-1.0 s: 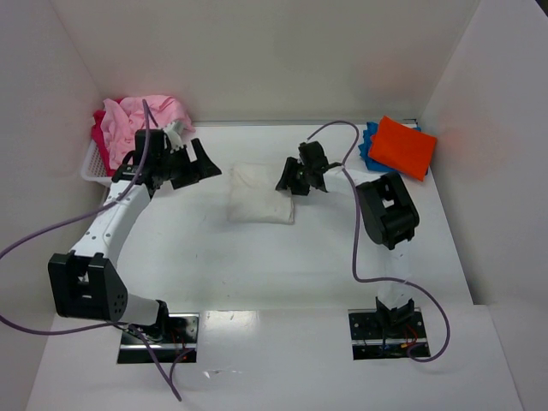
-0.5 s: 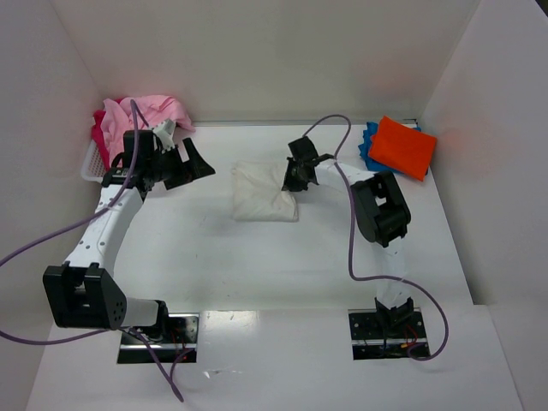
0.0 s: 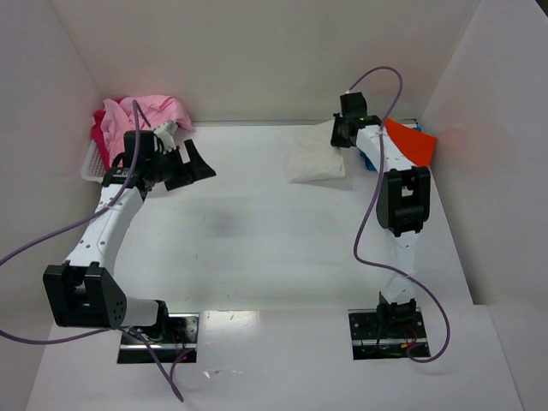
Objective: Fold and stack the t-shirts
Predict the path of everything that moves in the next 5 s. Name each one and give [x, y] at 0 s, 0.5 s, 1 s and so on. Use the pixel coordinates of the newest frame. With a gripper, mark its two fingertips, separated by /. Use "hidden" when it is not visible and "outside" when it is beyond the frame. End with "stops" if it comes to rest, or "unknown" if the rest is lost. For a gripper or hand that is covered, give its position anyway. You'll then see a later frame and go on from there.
folded white t-shirt: [316, 154] [358, 139] [381, 127] [388, 125] [405, 127] [400, 139] [402, 150] [404, 152] [405, 154] [400, 151] [399, 152]
robot's left gripper: [194, 180]/[214, 173] [196, 181]/[217, 173] [199, 182]/[219, 173] [200, 181]/[219, 172] [201, 181]/[220, 172] [201, 181]/[220, 172] [201, 184]/[220, 175] [202, 185]/[221, 176] [204, 185]/[222, 176] [204, 181]/[222, 172] [198, 172]/[218, 164]
robot's right gripper: [335, 145]/[335, 145] [376, 128]/[377, 128] [399, 112]/[399, 112] [406, 113]/[406, 113] [432, 113]/[433, 113] [422, 137]/[425, 138] [395, 136]/[420, 144] [390, 143]/[405, 148] [379, 142]/[401, 150] [386, 113]/[411, 123] [394, 137]/[417, 147]

